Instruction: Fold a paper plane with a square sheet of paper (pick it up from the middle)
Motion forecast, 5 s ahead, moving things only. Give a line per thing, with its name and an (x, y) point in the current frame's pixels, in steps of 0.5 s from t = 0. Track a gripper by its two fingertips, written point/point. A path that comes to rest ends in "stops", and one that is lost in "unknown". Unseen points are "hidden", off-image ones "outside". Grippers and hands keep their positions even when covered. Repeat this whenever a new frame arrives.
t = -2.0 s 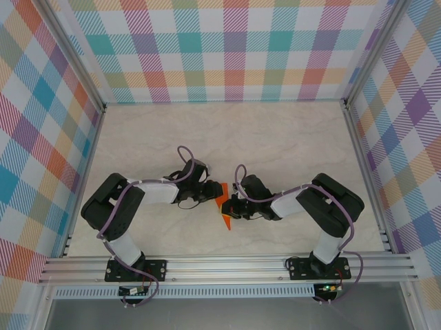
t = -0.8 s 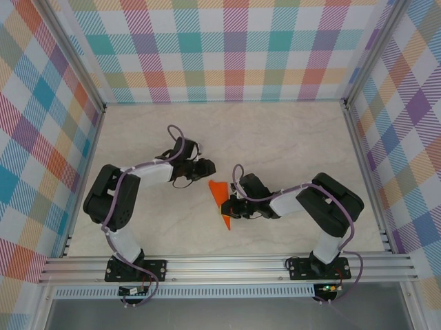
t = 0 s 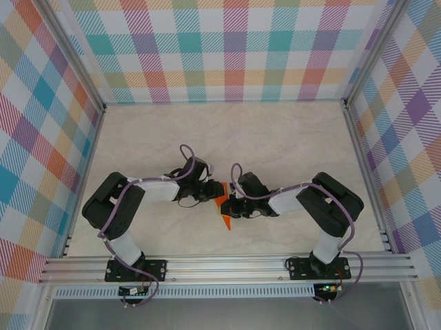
robot's left gripper: (219, 195)/(224, 194) (219, 197)/(224, 195) (219, 196)/(223, 195) (219, 196)/(223, 195) (219, 196)/(223, 195) (219, 196)/(224, 194) (208, 186)/(224, 183) (206, 195)/(225, 193) (206, 197)/(223, 196) (207, 200)/(223, 198) (207, 201)/(223, 200)
robot's right gripper: (220, 214)/(220, 214) (224, 219)/(224, 219) (225, 223)/(225, 223) (227, 227)/(227, 227) (229, 230)/(229, 230) (235, 231)/(236, 232) (250, 220)/(257, 222) (252, 221)/(260, 223) (250, 222)/(259, 224) (245, 214)/(255, 217) (242, 214)/(251, 217)

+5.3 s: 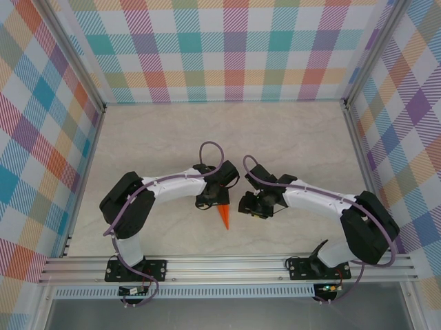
robot's left gripper: (206, 202)/(222, 201) (205, 199)/(221, 197) (207, 194)/(215, 192) (201, 199)/(203, 199) (201, 197)/(205, 196) (197, 191)/(204, 189) (189, 193)/(198, 190) (187, 194)/(196, 191) (187, 194)/(196, 191) (187, 195)/(196, 191) (193, 200)/(200, 195)
robot's right gripper: (242, 211)/(252, 214) (248, 213)/(258, 216) (239, 209)/(249, 212) (228, 206)/(238, 210) (221, 205)/(230, 209) (215, 206)/(221, 208) (213, 209)/(220, 209) stops

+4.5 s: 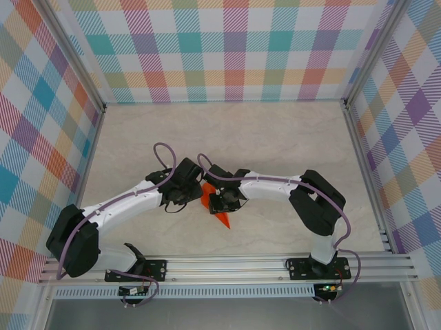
orange paper plane: (214, 201) (214, 201) (213, 202) (213, 203) (213, 202) (217, 200) (223, 196) (228, 192) (229, 192) stops
robot's left gripper: (188, 195)/(197, 191) (193, 200)/(200, 196) (198, 202)/(204, 198) (199, 203)/(204, 199) (199, 202)/(204, 199) (199, 200)/(203, 197) (190, 196)/(195, 192) (182, 198)/(187, 194) stops
robot's right gripper: (214, 211)/(220, 210) (213, 211)/(219, 210) (213, 211)/(222, 210) (213, 211)/(221, 209) (215, 211)/(219, 210) (217, 211)/(219, 210) (226, 201)/(227, 200) (230, 196)/(232, 196) (230, 198)/(233, 198) stops

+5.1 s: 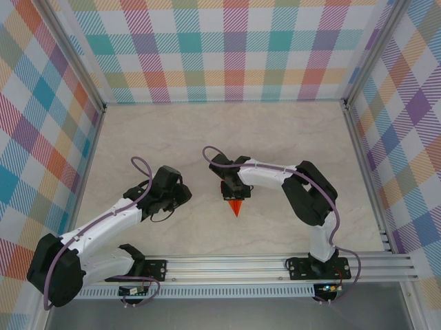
robot's left gripper: (181, 198)/(187, 194) (181, 198)/(187, 194) (181, 198)/(187, 194) (179, 196)/(188, 191) (170, 189)/(182, 185) (150, 187)/(175, 181) (139, 185)/(165, 179) (129, 183)/(156, 176) (120, 183)/(146, 174) (127, 175)/(152, 168) (135, 167)/(158, 163)
robot's right gripper: (233, 198)/(236, 198) (233, 200)/(237, 200) (230, 198)/(238, 198) (230, 185)/(244, 185) (268, 169)/(295, 172) (307, 176)/(334, 183) (305, 173)/(329, 178) (290, 159)/(314, 159) stops

